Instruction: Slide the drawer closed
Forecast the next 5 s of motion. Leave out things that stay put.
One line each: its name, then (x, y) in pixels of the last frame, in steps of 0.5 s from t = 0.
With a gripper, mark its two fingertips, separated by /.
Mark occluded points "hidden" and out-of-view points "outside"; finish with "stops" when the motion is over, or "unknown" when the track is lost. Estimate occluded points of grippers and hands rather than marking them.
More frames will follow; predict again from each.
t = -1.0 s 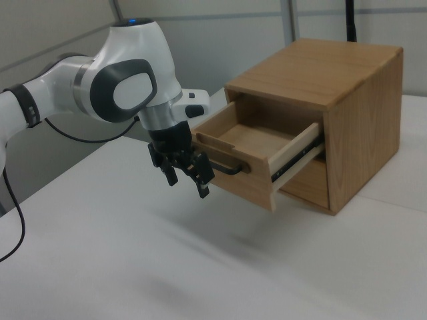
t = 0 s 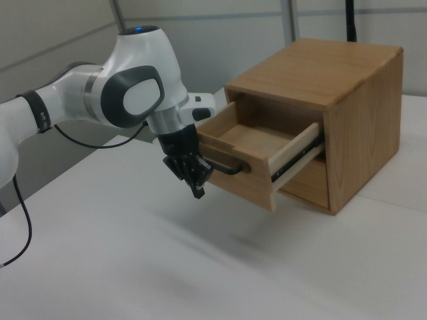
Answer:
wooden drawer with black handle: (260, 147) (260, 147) (269, 141) (279, 133) (290, 124) (297, 119) (303, 114) (304, 113) stops
gripper: (202, 196)/(201, 195) (218, 192)/(218, 192) (235, 190)/(234, 190) (251, 178)/(250, 178) (263, 155)/(263, 155) (267, 142)/(267, 142) (268, 121)/(268, 121) (269, 125)/(269, 125) (274, 122)/(274, 122) (285, 120)/(285, 120) (279, 117)/(279, 117)

